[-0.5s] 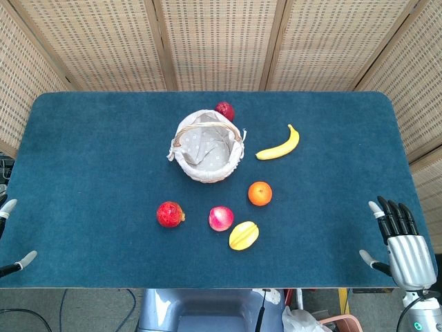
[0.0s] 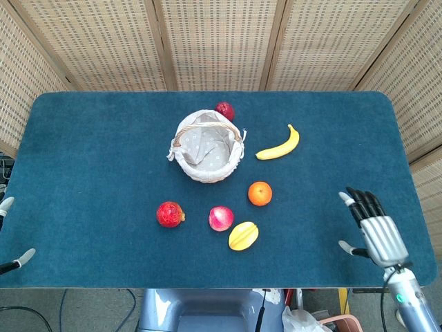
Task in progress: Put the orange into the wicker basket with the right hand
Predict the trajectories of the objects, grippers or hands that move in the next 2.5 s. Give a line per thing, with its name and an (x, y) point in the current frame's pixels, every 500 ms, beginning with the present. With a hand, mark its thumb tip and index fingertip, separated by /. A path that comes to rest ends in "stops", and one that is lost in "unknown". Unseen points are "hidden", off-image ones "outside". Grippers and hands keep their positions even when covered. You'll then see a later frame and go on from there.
orange: (260, 194) (260, 194) (260, 194) (260, 192) (238, 163) (215, 158)
left hand: (35, 249)/(13, 197) (36, 241)/(14, 189) (34, 237)/(12, 185) (34, 237)/(12, 185) (32, 234)/(9, 183) (32, 232)/(9, 181)
right hand: (340, 241)/(340, 193) (281, 219)/(267, 181) (263, 214)/(248, 182) (260, 206)/(250, 180) (235, 179)/(230, 145) (222, 175)/(208, 141)

